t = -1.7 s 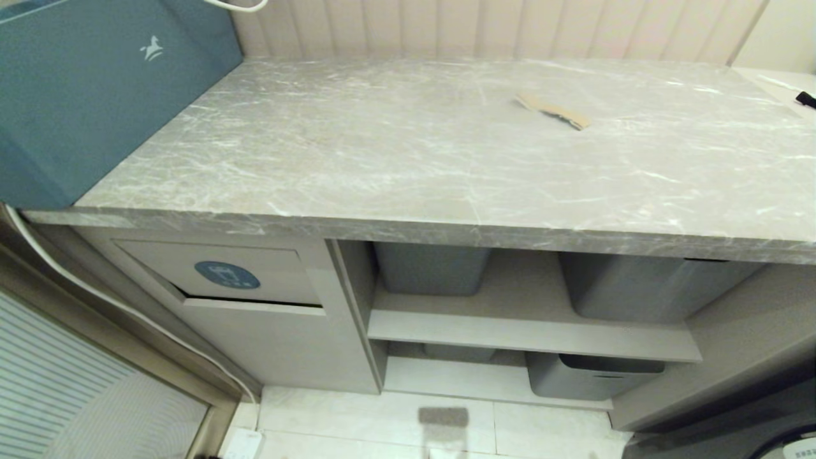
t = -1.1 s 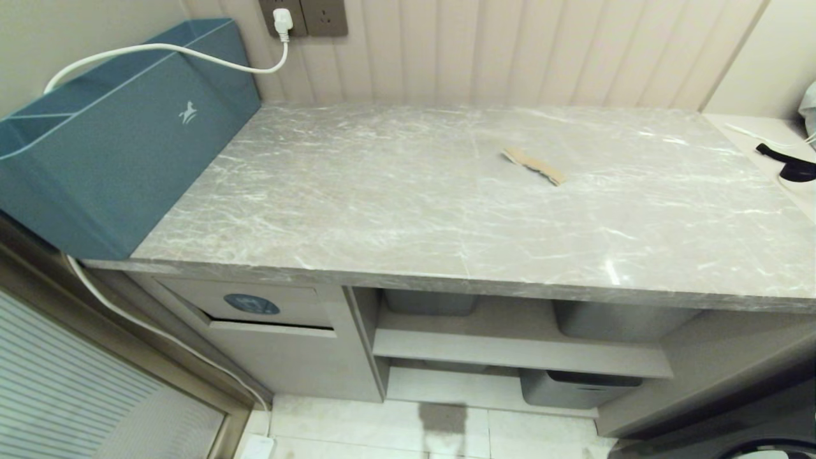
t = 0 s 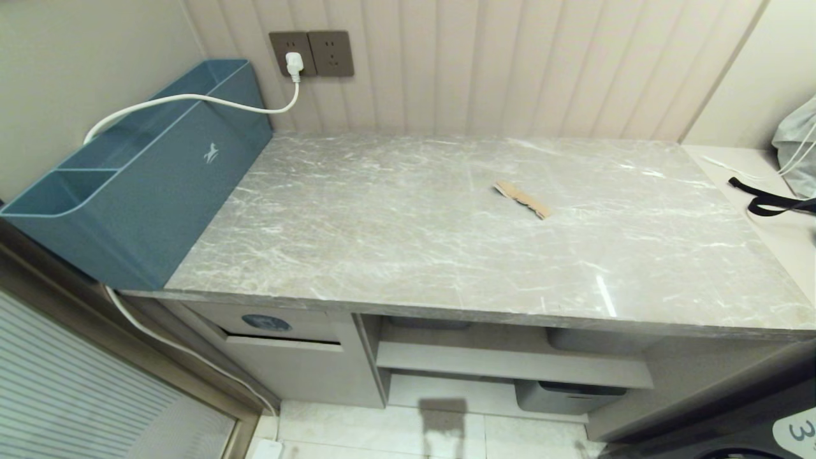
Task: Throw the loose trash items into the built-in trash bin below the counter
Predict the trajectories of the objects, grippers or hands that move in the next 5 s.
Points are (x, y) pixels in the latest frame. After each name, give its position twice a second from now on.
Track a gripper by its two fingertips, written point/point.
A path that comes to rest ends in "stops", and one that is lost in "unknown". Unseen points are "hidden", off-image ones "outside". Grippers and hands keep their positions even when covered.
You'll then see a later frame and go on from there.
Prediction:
robot's right gripper: outside outside (561, 209)/(591, 199) (520, 199)/(560, 185) (514, 194)/(558, 178) (510, 200)/(555, 183) (517, 197)/(563, 176) (517, 203)/(562, 182) (520, 206)/(561, 187) (540, 203)/(544, 202) (542, 200)/(544, 199)

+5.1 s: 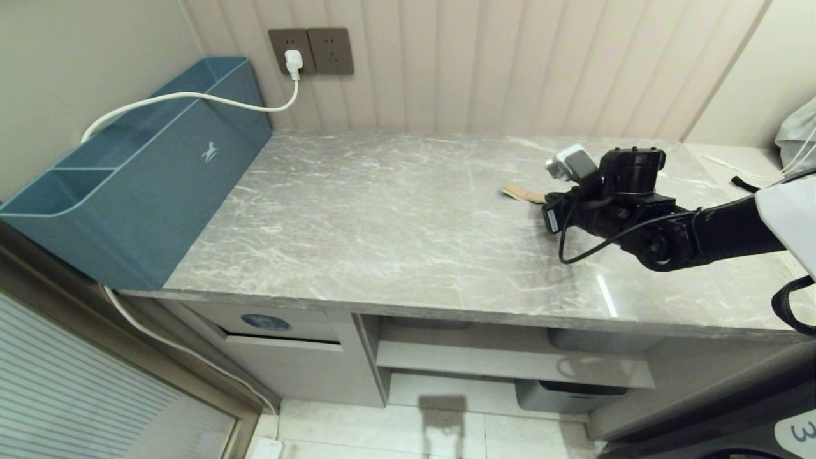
robot's right gripper: (543, 195)/(545, 194) (550, 178)/(551, 178) (552, 176)/(554, 175) (547, 191)/(549, 190) (541, 204)/(542, 203) (536, 226)/(537, 225) (532, 196)/(533, 195) (515, 193)/(516, 192) (511, 199)/(512, 198) (514, 193)/(515, 192) (520, 191)/(522, 191)

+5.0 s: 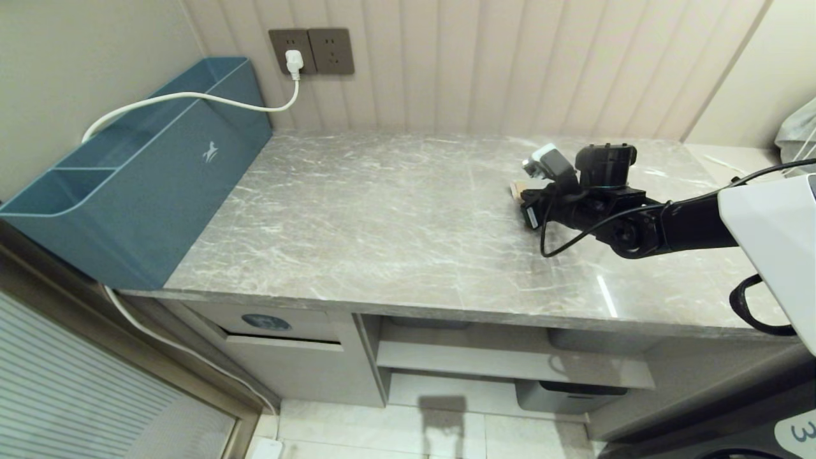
brown cardboard strip: (525, 205) (523, 206) (523, 207) (523, 207) (523, 207) (525, 208) (530, 218) (544, 246) (559, 273) (567, 287) (567, 287)
robot's right gripper: (520, 191)/(522, 191) (527, 196)/(528, 196) (527, 199)/(529, 198) (527, 191)/(528, 190) (521, 194)/(523, 194) (517, 200)/(518, 199) (521, 215)/(522, 214) (535, 240)/(536, 239) (557, 266)/(559, 265) (577, 278)/(578, 277) (589, 279)/(590, 278)

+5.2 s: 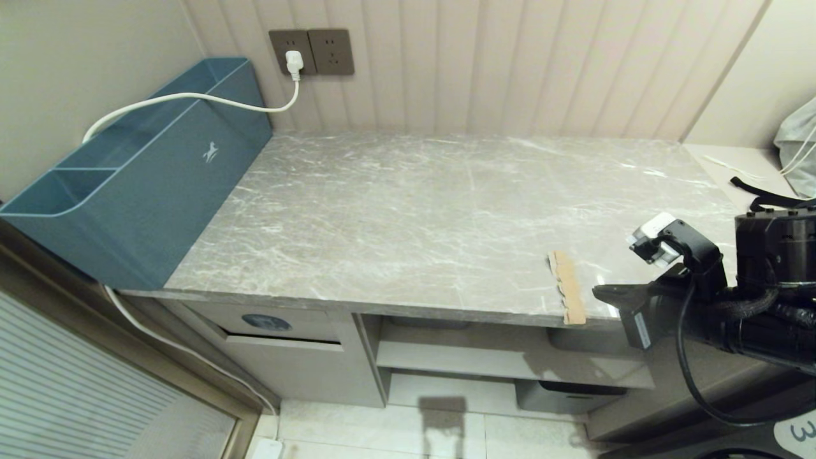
robot's right gripper: (590, 291)/(592, 290) (589, 322)/(591, 321) (574, 346)/(576, 346) (555, 331)/(581, 341) (546, 322)/(583, 346) (547, 286)/(573, 330) (552, 288)/(575, 339) (559, 282)/(574, 338) (561, 278)/(574, 335) (559, 276)/(572, 333) (555, 272)/(568, 328)

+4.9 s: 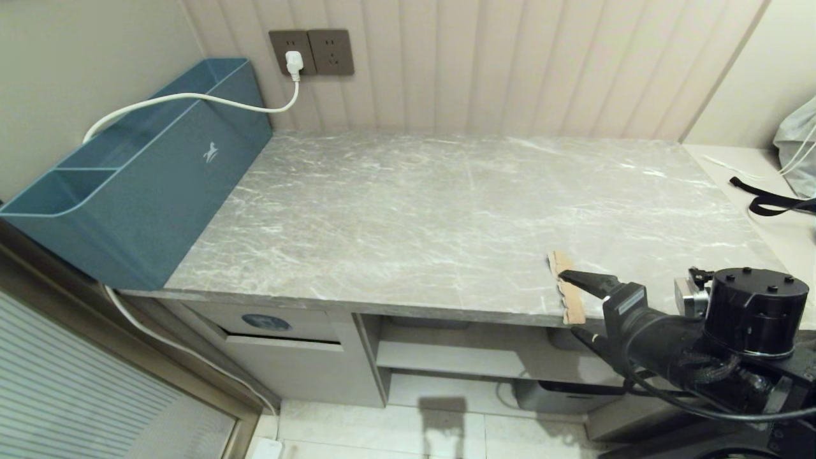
brown cardboard strip: (567, 287) (567, 287) (567, 286) (566, 280) (564, 280) (532, 277) (500, 298) (468, 319) (437, 334) (417, 301) (394, 272)
robot's left gripper: outside outside outside outside outside outside outside outside outside outside (224, 327)/(198, 302)
robot's right gripper: (556, 274)/(569, 330) (555, 270)/(568, 326) (557, 275)/(568, 324) (563, 302)/(563, 306) (566, 306)/(566, 308) (537, 313)/(538, 314) (474, 325)/(475, 325) (452, 367)/(453, 366) (465, 397)/(466, 395) (445, 362)/(446, 361) (416, 331)/(417, 330)

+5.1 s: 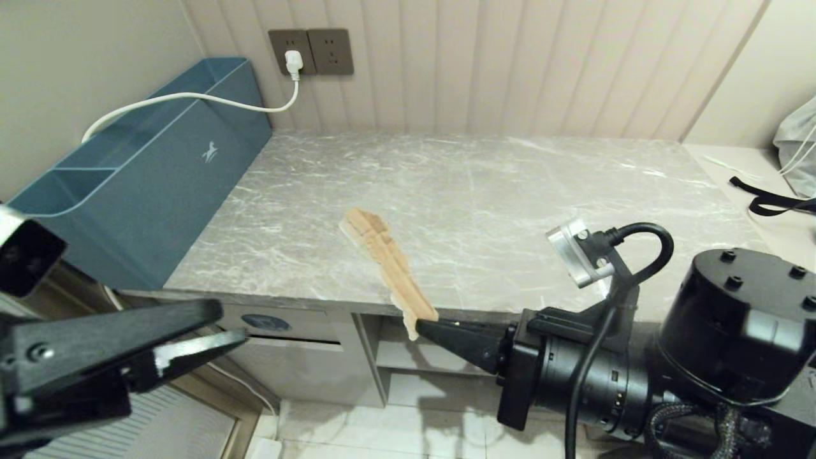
brown cardboard strip: (389, 270) (348, 286) (340, 314) (344, 322) (348, 330) (332, 309) (282, 284) (206, 292) (84, 318) (41, 393) hidden
robot's left gripper: (244, 326)/(227, 301) (329, 294)/(344, 265) (361, 263)/(379, 235) (380, 249)/(381, 247) (377, 262)/(378, 261) (342, 249)/(343, 248) (286, 235)/(288, 234) (204, 231)/(205, 230) (73, 238)/(76, 237) (20, 348)/(24, 348) (22, 398)/(26, 398)
robot's right gripper: (410, 330)/(412, 329) (370, 350)/(372, 349) (352, 374)/(354, 372) (356, 382)/(358, 380) (358, 368)/(382, 353) (426, 333)/(443, 327) (572, 293)/(574, 293) (759, 350)/(762, 350) outside outside outside

